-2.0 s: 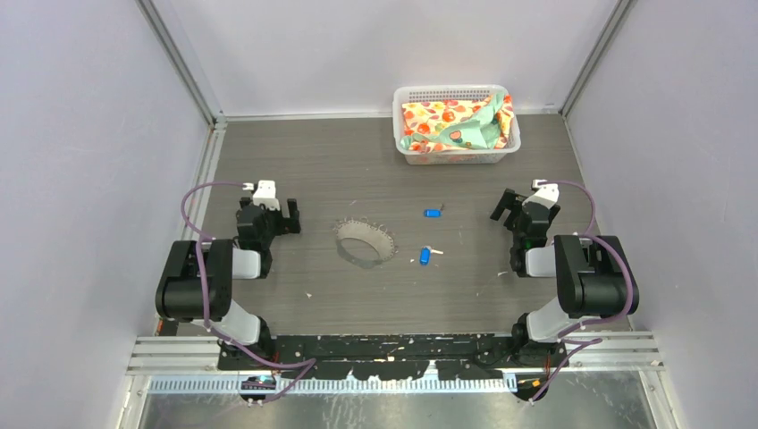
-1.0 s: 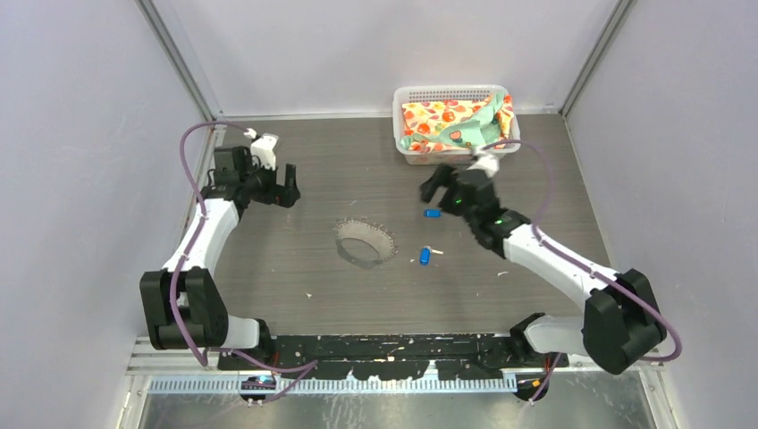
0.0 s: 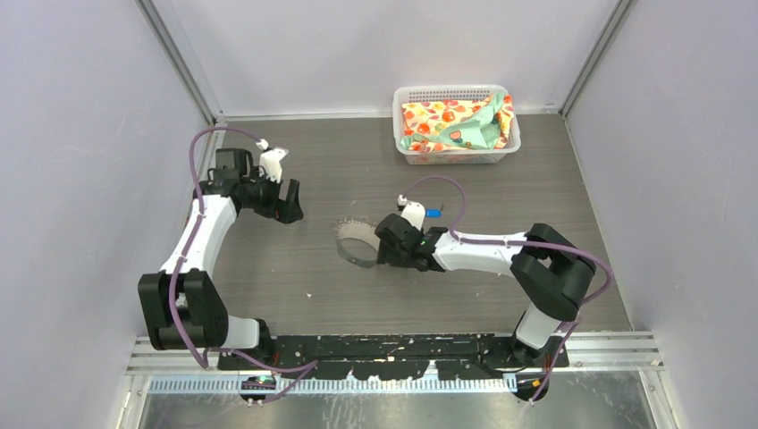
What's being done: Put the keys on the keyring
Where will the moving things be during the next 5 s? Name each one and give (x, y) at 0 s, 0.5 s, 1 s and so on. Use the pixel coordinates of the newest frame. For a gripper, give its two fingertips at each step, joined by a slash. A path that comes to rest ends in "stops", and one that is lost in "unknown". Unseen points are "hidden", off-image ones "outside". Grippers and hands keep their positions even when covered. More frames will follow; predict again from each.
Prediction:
large metal keyring plate: (365, 242) (365, 242) (362, 243) (393, 216) (380, 223) (358, 240) (357, 245) (332, 264) (342, 256) (343, 260) (329, 273)
robot's left gripper: (278, 206)/(302, 215) (278, 205)/(302, 214) (282, 205)/(303, 215) (291, 173)/(311, 193) (322, 214)/(327, 239) (323, 218)/(327, 240) (324, 222)/(326, 239) (330, 226)/(330, 234) (331, 232)/(331, 243) (331, 240)/(331, 240) (332, 241)/(332, 242)
robot's right gripper: (383, 255)/(402, 258) (388, 247)/(400, 249) (395, 245)/(395, 245) (369, 194)/(369, 194) (348, 204)/(348, 204) (342, 208)/(342, 208) (344, 215)/(344, 215) (339, 229)/(339, 229) (331, 235)/(331, 235) (330, 238)/(330, 236) (342, 244)/(345, 227)

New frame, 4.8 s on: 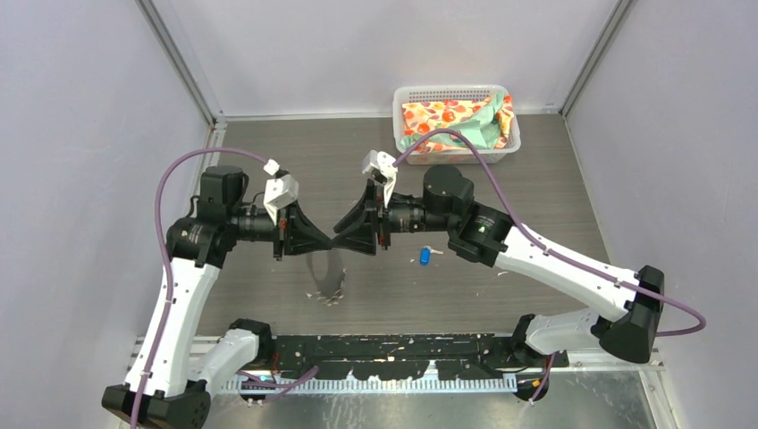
large metal keyring plate: (327, 275) (333, 270) (339, 262) (345, 254) (338, 264) (350, 255) (366, 279) (359, 276) (354, 284) (345, 293) (355, 286)
robot's left gripper: (332, 244)/(332, 244) (330, 244)/(330, 245) (331, 241)/(331, 242) (333, 232)/(333, 233) (334, 233)/(334, 234) (333, 237)/(333, 253) (335, 242)/(334, 258) (334, 258)/(333, 269) (336, 263)/(334, 272) (335, 270)/(335, 271) (336, 264)/(336, 265)
robot's right gripper: (331, 243)/(334, 230) (356, 250)/(358, 230) (338, 243)/(339, 229) (342, 247)/(343, 228) (336, 234)/(336, 229) (351, 232)/(351, 232) (351, 258)/(351, 258) (346, 266)/(346, 266) (339, 268)/(339, 268) (338, 271)/(338, 271) (335, 270)/(340, 255)

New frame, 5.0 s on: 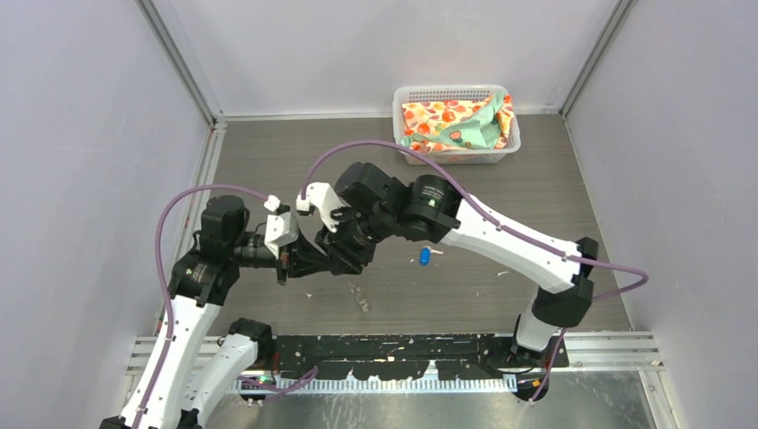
large metal keyring plate: (355, 287) (356, 274) (348, 266) (353, 266) (355, 267) (349, 274) (355, 292) (361, 302) stops
robot's left gripper: (336, 264)/(336, 265) (340, 247)/(340, 248) (336, 240)/(336, 240) (335, 241)/(335, 242) (336, 242)/(336, 243) (336, 243)/(336, 244) (336, 243)/(337, 244) (331, 240)/(335, 254) (320, 304)/(315, 320) (323, 305)/(318, 315) (328, 307)/(323, 317)
robot's right gripper: (334, 270)/(339, 258) (360, 252)/(372, 229) (345, 259)/(358, 237) (353, 235)/(362, 219) (344, 252)/(348, 234) (338, 249)/(341, 236) (338, 248)/(341, 238) (368, 282)/(381, 262) (371, 287)/(386, 270) (382, 271)/(398, 258) (389, 266)/(405, 255)

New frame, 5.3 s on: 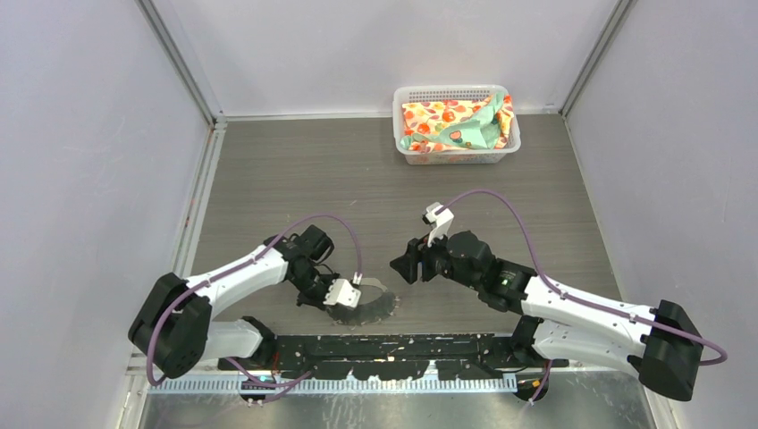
large metal keyring plate: (361, 302) (372, 282) (356, 273) (350, 274) (346, 277) (355, 281) (374, 284) (381, 285) stops
robot's left gripper: (326, 308)/(326, 309) (340, 269)/(340, 270) (342, 259)/(342, 259) (347, 270)/(347, 270) (345, 275)/(344, 275) (350, 273)/(350, 273) (365, 262)/(364, 263) stops
robot's right gripper: (392, 263)/(407, 253) (394, 257)/(409, 247) (386, 229)/(400, 209) (373, 238)/(381, 217) (362, 254)/(366, 236) (366, 274)/(367, 260) (368, 250)/(373, 242) (361, 251)/(363, 250) (365, 253)/(366, 253) stops

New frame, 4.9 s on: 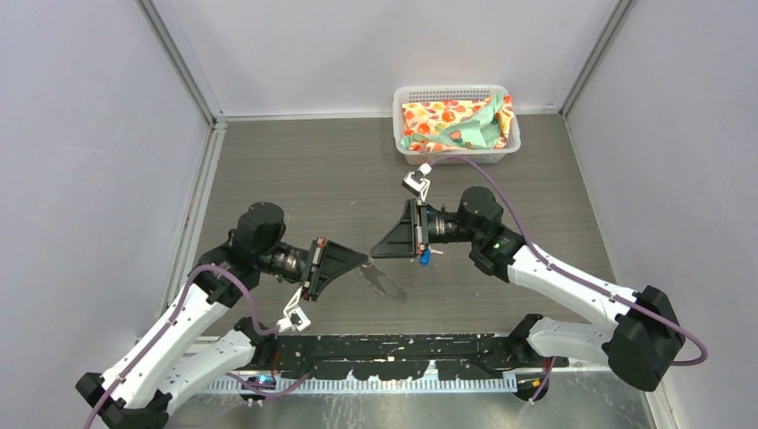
large metal keyring plate: (381, 280) (380, 282) (379, 283) (379, 282) (383, 278) (367, 290) (334, 311) (321, 319) stops
robot's left gripper: (367, 261)/(367, 261) (367, 260)/(367, 261) (367, 259)/(367, 260) (367, 258)/(367, 258) (367, 247)/(362, 253) (348, 241)/(343, 261) (338, 241)/(337, 252) (312, 234)/(313, 245) (299, 279)/(298, 288) (292, 298)/(292, 309) (293, 285)/(295, 297)
robot's right gripper: (371, 253)/(371, 254) (371, 254)/(371, 255) (369, 254)/(369, 255) (368, 255)/(368, 255) (375, 252)/(375, 252) (390, 249)/(390, 249) (390, 271)/(397, 267) (351, 300)/(364, 286) (370, 284)/(385, 268) (386, 271)/(404, 258) (387, 270)/(406, 258)

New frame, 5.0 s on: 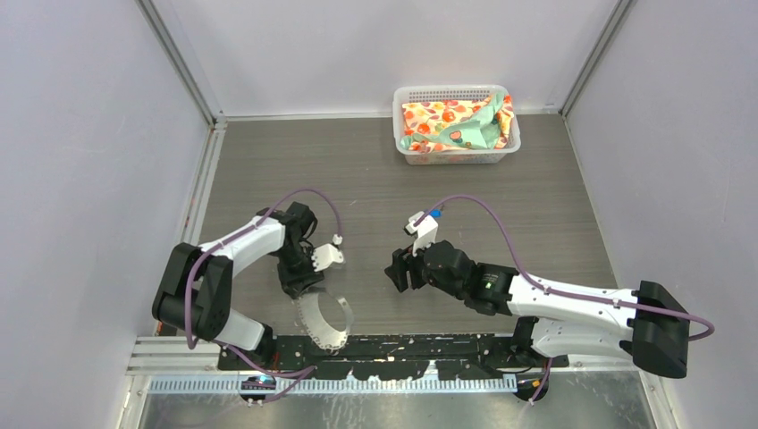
large metal keyring plate: (323, 320) (322, 318) (322, 317) (340, 297) (372, 269) (371, 267) (359, 258) (366, 266) (364, 254) (363, 245) (361, 243)
robot's left gripper: (294, 285)/(296, 297) (301, 277)/(304, 291) (303, 286)/(304, 289) (317, 244)/(317, 245) (347, 240)/(347, 241) (353, 248)/(352, 249) (354, 244)/(354, 245) (365, 234)/(364, 235) (368, 217)/(368, 218) (371, 212)/(371, 213) (370, 209)/(370, 209)
robot's right gripper: (387, 270)/(406, 258) (387, 271)/(405, 260) (390, 271)/(406, 261) (399, 253)/(415, 245) (400, 222)/(417, 204) (382, 260)/(391, 232) (372, 270)/(376, 250) (382, 256)/(386, 235) (373, 233)/(378, 215) (368, 217)/(370, 211) (369, 213)/(369, 213)

